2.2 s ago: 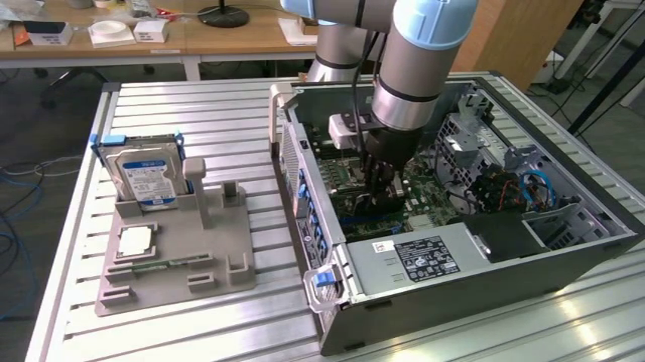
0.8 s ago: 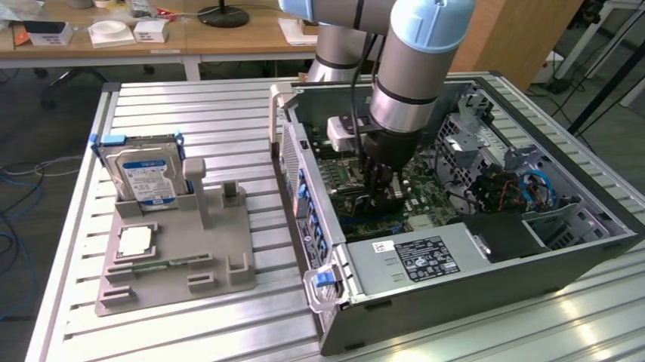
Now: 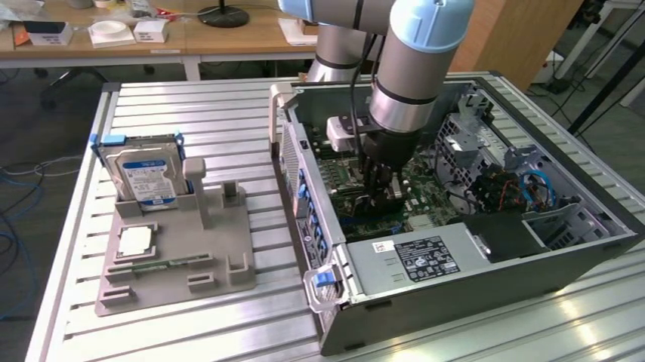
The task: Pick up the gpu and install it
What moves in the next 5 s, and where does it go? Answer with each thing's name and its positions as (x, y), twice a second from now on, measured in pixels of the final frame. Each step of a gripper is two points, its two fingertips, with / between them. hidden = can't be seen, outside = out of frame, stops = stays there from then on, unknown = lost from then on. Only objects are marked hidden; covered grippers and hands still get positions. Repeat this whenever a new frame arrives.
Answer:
gripper: (366, 203)/(369, 210) (366, 203)/(369, 210) (366, 203)/(369, 210) (365, 201)/(370, 212) (365, 198)/(371, 212) (367, 191)/(373, 205) (369, 186)/(375, 199) (371, 191)/(372, 193) stops

